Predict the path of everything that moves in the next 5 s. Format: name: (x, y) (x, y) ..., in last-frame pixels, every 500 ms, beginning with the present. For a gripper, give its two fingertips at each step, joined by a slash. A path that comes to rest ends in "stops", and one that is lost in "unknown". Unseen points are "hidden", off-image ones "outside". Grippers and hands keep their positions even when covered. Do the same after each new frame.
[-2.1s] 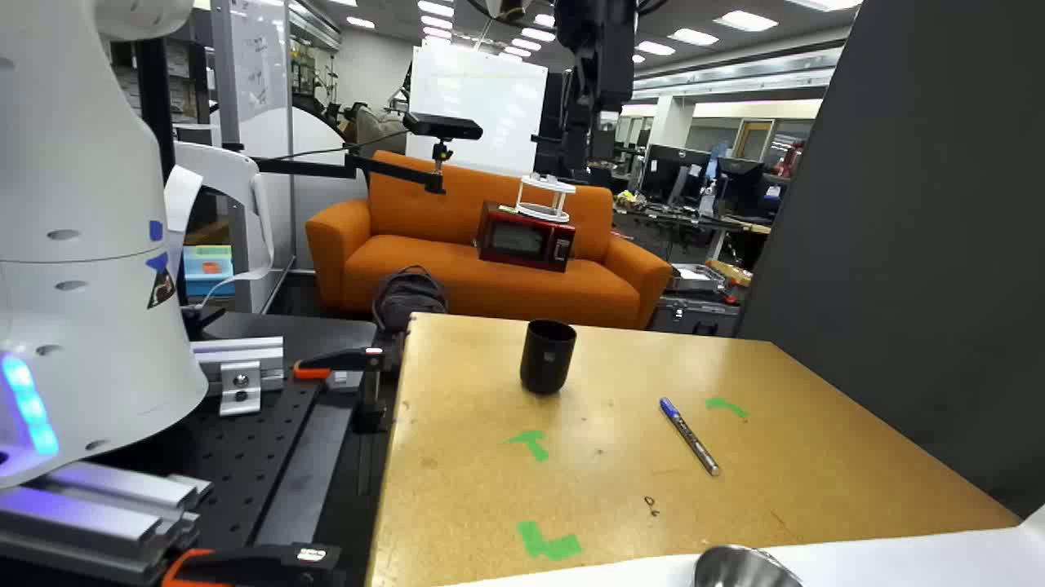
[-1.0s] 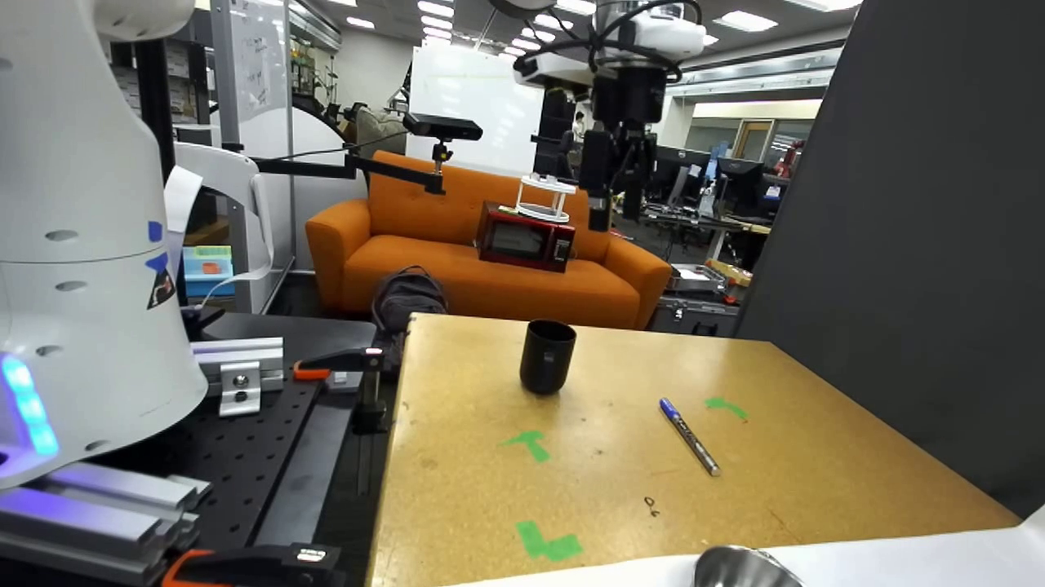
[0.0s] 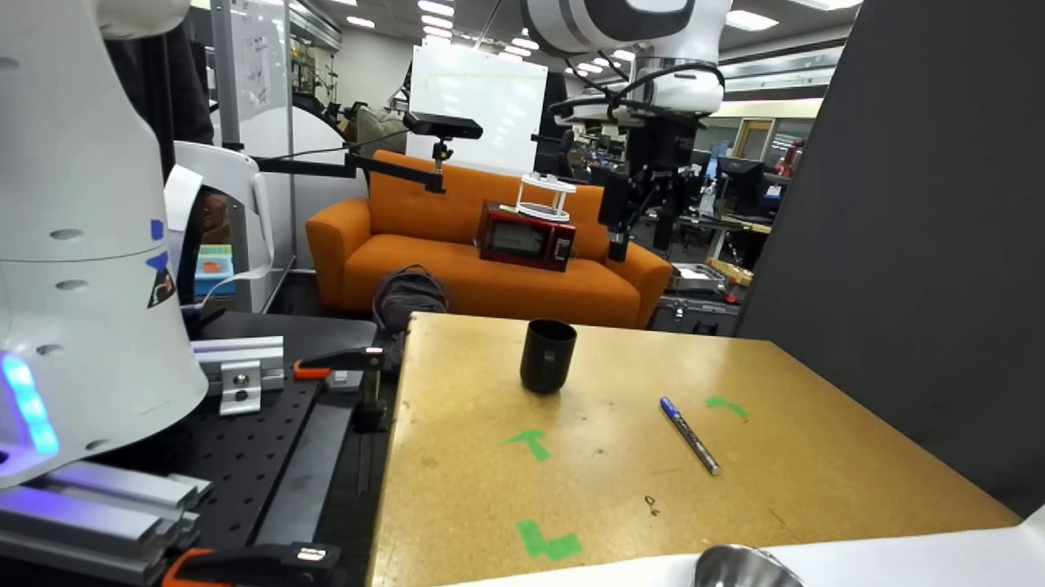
marker with blue cap: (689, 435) (689, 435) (689, 435) (689, 435) (689, 435) (689, 435) (689, 435) (689, 435) (693, 435) (703, 427) (698, 386)
gripper: (618, 261)/(657, 249) (637, 288)/(684, 281) (632, 319)/(681, 316) (660, 357)/(709, 351) (667, 370)/(716, 365) (658, 389)/(706, 385) (662, 401)/(709, 397) (664, 429)/(711, 428) (677, 429)/(708, 429) (690, 429)/(698, 429) (686, 397)/(694, 398)

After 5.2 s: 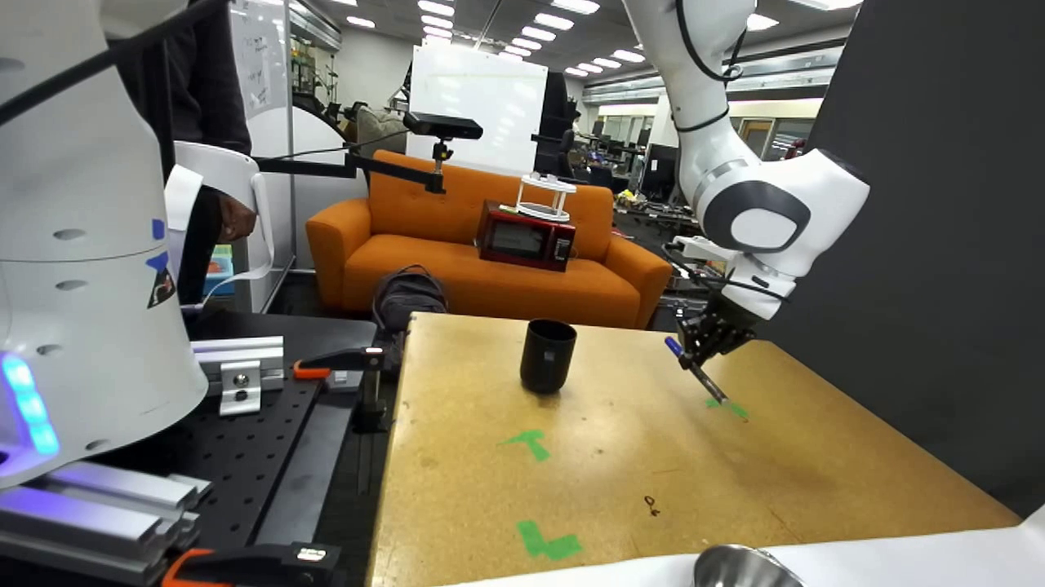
marker with blue cap: (696, 370) (668, 337) (643, 308) (639, 305) (627, 291) (590, 272) (552, 271) (526, 266) (542, 300) (547, 327) (547, 329)
gripper: (683, 367)/(691, 367) (643, 312)/(651, 312) (630, 303)/(638, 303) (626, 303)/(634, 303) (613, 288)/(621, 288) (585, 259)/(592, 259) (536, 268)/(544, 267) (515, 260)/(522, 259) (532, 294)/(539, 293) (544, 306)/(569, 302) (570, 298)/(609, 294)

